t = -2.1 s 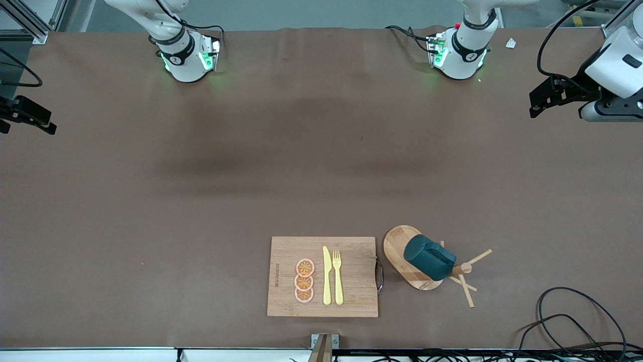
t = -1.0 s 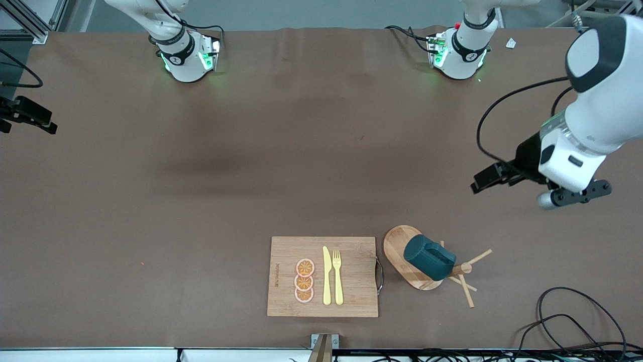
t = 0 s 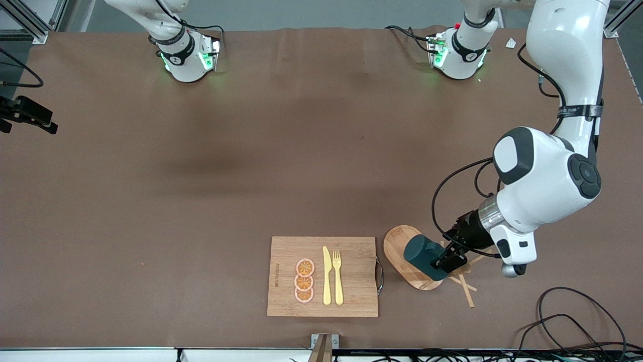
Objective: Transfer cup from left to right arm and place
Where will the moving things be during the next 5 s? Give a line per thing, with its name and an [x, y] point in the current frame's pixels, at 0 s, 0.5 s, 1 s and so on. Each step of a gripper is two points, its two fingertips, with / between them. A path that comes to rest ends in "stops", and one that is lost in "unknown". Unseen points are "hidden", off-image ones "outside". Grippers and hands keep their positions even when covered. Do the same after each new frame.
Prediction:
dark teal cup: [429, 257] [429, 257] [428, 259] [426, 260] [383, 239] [341, 220] [305, 205] [290, 198] [292, 196] stops
robot's left gripper: [434, 266]/[445, 239] [424, 271]/[433, 244] [421, 272]/[428, 245] [421, 272]/[427, 248] [389, 259]/[398, 236] [323, 222]/[344, 207] [284, 199]/[310, 193] [276, 197]/[301, 196] [281, 196]/[304, 196] [280, 189]/[305, 188] [275, 152]/[300, 144]

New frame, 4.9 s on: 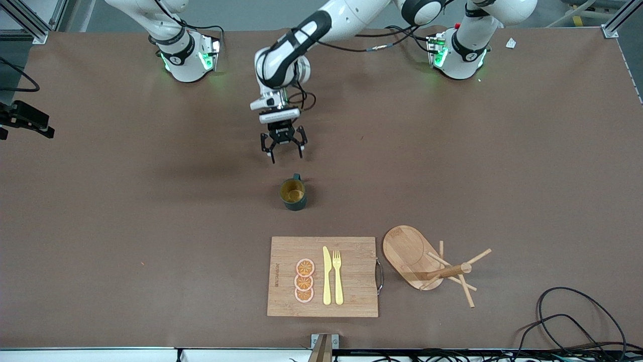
robot's left gripper: [275, 162]/[300, 157] [275, 134]/[301, 123] [328, 171]/[358, 153] [405, 190]/[441, 174] [479, 163]/[521, 157] [524, 133]/[570, 133] [539, 114]/[584, 112] [539, 111]/[584, 109] [543, 112]/[588, 110] [550, 115]/[595, 111] [551, 119]/[595, 115]
robot's right gripper: [7, 136]/[51, 134] [10, 136]/[53, 134] [15, 133]/[58, 130] [40, 138]/[80, 135] [99, 150]/[133, 152] [208, 133]/[237, 140] [243, 148]/[268, 158] [259, 170]/[285, 176] [270, 187]/[296, 192] [271, 191]/[294, 195] [274, 192]/[287, 195]

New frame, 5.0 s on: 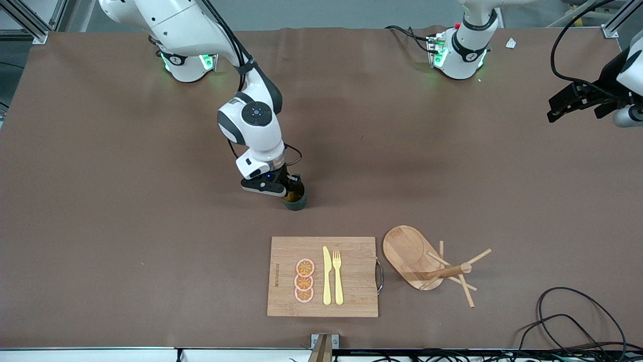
dark teal cup: [293, 193] [293, 193] [287, 195] [243, 193] [180, 189] [158, 178] [146, 165] [144, 162] [145, 166] stops
robot's left gripper: [551, 119]/[595, 115] [548, 123]/[591, 119] [547, 125]/[590, 121] [546, 125]/[589, 121] [546, 127]/[589, 123] [545, 129]/[587, 125] [544, 130]/[586, 126] [544, 130]/[586, 127] [546, 131]/[588, 128] [544, 134]/[586, 130] [543, 135]/[585, 132]
robot's right gripper: [274, 192]/[286, 195] [280, 194]/[281, 194] [273, 195]/[275, 195] [228, 196]/[229, 196] [163, 197]/[164, 196] [155, 190]/[156, 189] [141, 175]/[141, 174] [137, 171]/[138, 170] [140, 178]/[141, 177] [137, 181]/[140, 172] [136, 184]/[143, 159]

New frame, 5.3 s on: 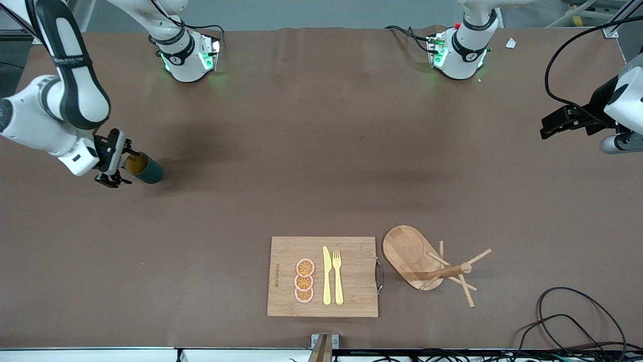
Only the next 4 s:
robot's left gripper: [544, 135]/[586, 132] [547, 136]/[589, 132] [546, 134]/[588, 131] [535, 127]/[578, 126] [534, 121]/[578, 119] stops
robot's right gripper: [128, 181]/[135, 155] [75, 181]/[91, 152] [29, 159]/[62, 139] [32, 152]/[71, 148] [14, 154]/[55, 151] stops

